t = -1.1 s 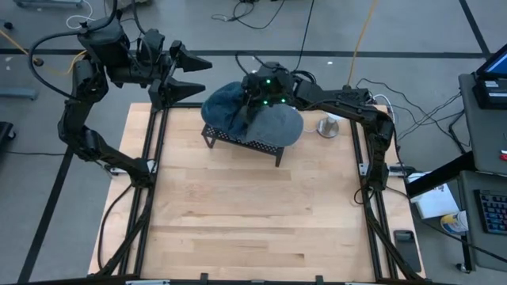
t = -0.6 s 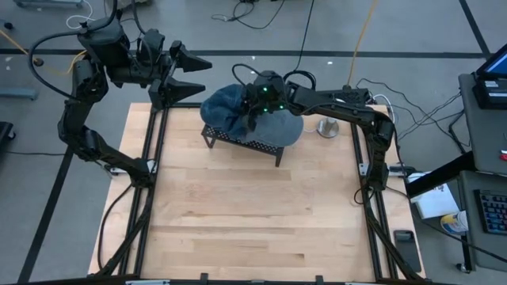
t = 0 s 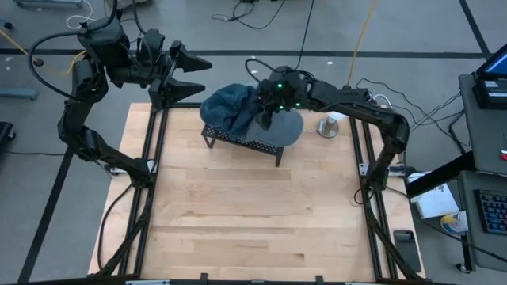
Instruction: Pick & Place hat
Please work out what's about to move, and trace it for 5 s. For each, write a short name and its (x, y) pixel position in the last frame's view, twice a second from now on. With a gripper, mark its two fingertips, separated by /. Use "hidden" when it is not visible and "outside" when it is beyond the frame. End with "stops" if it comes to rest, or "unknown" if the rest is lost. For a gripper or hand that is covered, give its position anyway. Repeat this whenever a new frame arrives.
robot's left gripper: (212, 66)/(205, 87) (214, 77)/(217, 97) (200, 94)/(201, 116) (200, 112)/(203, 133) (209, 134)/(211, 154) (210, 142)/(211, 161) (208, 147)/(207, 166) (200, 147)/(199, 166) stops
robot's right gripper: (250, 111)/(254, 102) (275, 119)/(279, 110) (289, 151)/(291, 140) (302, 168)/(302, 157) (306, 170)/(306, 160) (307, 174)/(307, 165) (310, 174)/(310, 164) (313, 174)/(313, 165) (315, 170)/(316, 161) stops

